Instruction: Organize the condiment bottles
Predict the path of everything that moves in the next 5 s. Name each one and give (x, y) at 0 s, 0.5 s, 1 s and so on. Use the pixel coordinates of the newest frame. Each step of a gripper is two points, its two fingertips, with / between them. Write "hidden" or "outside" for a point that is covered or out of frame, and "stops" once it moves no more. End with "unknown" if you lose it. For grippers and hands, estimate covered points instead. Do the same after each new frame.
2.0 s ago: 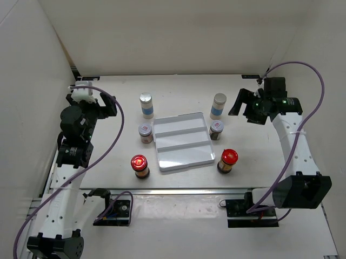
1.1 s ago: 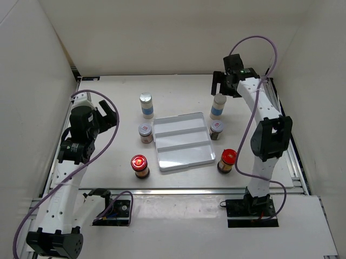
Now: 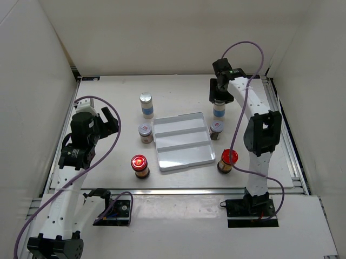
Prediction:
tall blue-label shaker bottle: (220, 107) (206, 100) (194, 118) (196, 116) stops
tall blue-label shaker bottle: (146, 106) (146, 106) (146, 106) (146, 106) (146, 106) (146, 106) (146, 106) (146, 106) (146, 107) (146, 108) (159, 94)
robot's left gripper: (98, 126)/(116, 120) (99, 126)/(117, 120) (114, 127)/(130, 121) (115, 126)/(131, 120) (116, 113)/(132, 108) (125, 101)/(141, 97) (139, 99)/(156, 100) (141, 94)/(156, 95) (140, 100)/(152, 100) (138, 102)/(150, 103) (146, 82)/(159, 85)
robot's right gripper: (214, 102)/(226, 102) (202, 94)/(214, 94) (189, 112)/(200, 111) (191, 109)/(203, 108) (192, 110)/(204, 110) (190, 89)/(210, 88) (197, 86)/(217, 85) (201, 89)/(221, 88) (204, 93)/(224, 92) (205, 98)/(225, 96) (215, 102)/(235, 103)

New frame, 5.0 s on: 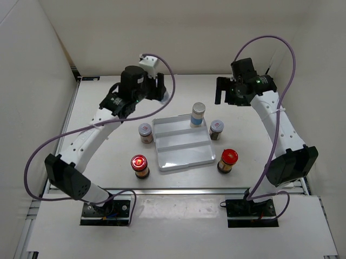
tall blue-label shaker bottle: (159, 93) (160, 122) (158, 123) (159, 122) (160, 121) (162, 119) (162, 119) stops
robot's left gripper: (151, 85)/(165, 89) (154, 116)/(166, 120) (152, 115)/(165, 119) (154, 113)/(167, 117) (153, 112)/(167, 116) (155, 110)/(168, 114) (152, 110)/(169, 114) (156, 100)/(173, 101) (152, 103)/(168, 101) (155, 104)/(170, 102) (156, 104)/(167, 102)
robot's right gripper: (216, 103)/(237, 104) (221, 107)/(241, 110) (222, 109)/(242, 112) (221, 110)/(241, 113) (219, 114)/(238, 117) (218, 114)/(238, 117) (218, 114)/(237, 117) (218, 116)/(237, 119) stops

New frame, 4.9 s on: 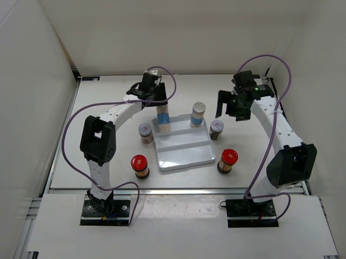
small white-lid spice jar: (216, 130) (216, 130) (216, 130) (216, 130) (216, 130) (216, 130) (215, 125) (215, 125) (215, 125) (216, 125) (220, 123)
robot's left gripper: (156, 104)/(167, 102) (155, 103)/(166, 102) (150, 103)/(162, 104) (150, 111)/(161, 113) (151, 113)/(165, 116) (153, 111)/(170, 116) (142, 98)/(161, 103) (132, 108)/(151, 111) (130, 109)/(149, 112) (128, 110)/(148, 114) (128, 111)/(147, 115)
robot's right gripper: (217, 116)/(236, 119) (216, 117)/(235, 119) (216, 117)/(235, 119) (216, 117)/(235, 119) (214, 126)/(232, 128) (212, 130)/(229, 133) (218, 127)/(219, 127) (208, 122)/(226, 122) (207, 122)/(225, 122) (210, 121)/(226, 121) (216, 122)/(228, 123)

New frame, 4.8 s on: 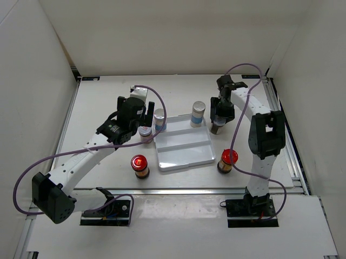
small white-lid spice jar: (218, 125) (224, 121) (209, 130) (204, 133) stops
small white-lid spice jar: (146, 133) (146, 133) (146, 133) (146, 133) (146, 133) (146, 133) (146, 133) (145, 135) (149, 134) (157, 133) (165, 135)
robot's left gripper: (128, 111)/(147, 115) (125, 116)/(145, 117) (125, 122)/(144, 121) (123, 128)/(142, 127) (126, 128)/(144, 127) (134, 128)/(151, 128) (136, 127)/(151, 127) (140, 128)/(152, 129) (137, 126)/(150, 128) (153, 126)/(165, 128) (158, 129)/(170, 131)
robot's right gripper: (213, 122)/(225, 123) (222, 117)/(235, 119) (199, 129)/(211, 129) (197, 130)/(209, 130) (195, 129)/(213, 129) (198, 124)/(216, 124) (198, 124)/(216, 124) (198, 126)/(216, 127) (199, 131)/(217, 131) (201, 133)/(219, 133) (208, 137)/(227, 138)

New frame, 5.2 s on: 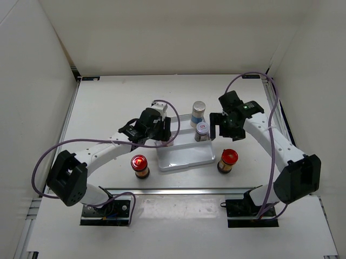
red-lid sauce jar: (228, 161) (226, 162) (225, 162) (223, 158) (216, 144) (207, 147) stops
red-lid sauce jar: (141, 167) (141, 167) (141, 167) (141, 167) (141, 167) (141, 167) (141, 167) (141, 167) (141, 167) (141, 165) (161, 146)
robot's left gripper: (159, 131)/(171, 134) (158, 116)/(175, 121) (142, 116)/(161, 121) (130, 124)/(149, 128) (125, 125)/(145, 129) (122, 134)/(141, 139) (132, 143)/(149, 151) (132, 153)/(149, 161) (133, 160)/(150, 169) (134, 160)/(147, 167) (153, 133)/(167, 139)
robot's right gripper: (212, 139)/(232, 139) (215, 149)/(236, 151) (215, 158)/(233, 159) (218, 156)/(233, 156) (208, 139)/(223, 139) (199, 144)/(215, 143) (198, 143)/(217, 142) stops

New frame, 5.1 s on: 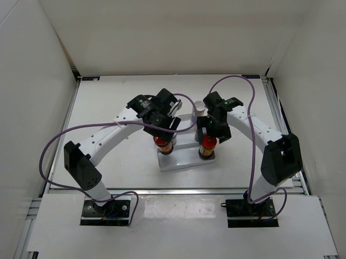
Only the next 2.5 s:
red-lid sauce jar: (164, 142) (167, 150) (164, 154) stops
robot's left gripper: (156, 135)/(169, 142) (160, 142)/(172, 149) (157, 146)/(171, 153) (156, 139)/(172, 148) (148, 126)/(166, 134) (124, 126)/(144, 129)
robot's right gripper: (200, 143)/(219, 142) (202, 141)/(220, 141) (202, 141)/(221, 141) (203, 138)/(221, 138) (200, 120)/(219, 120) (204, 109)/(224, 110)

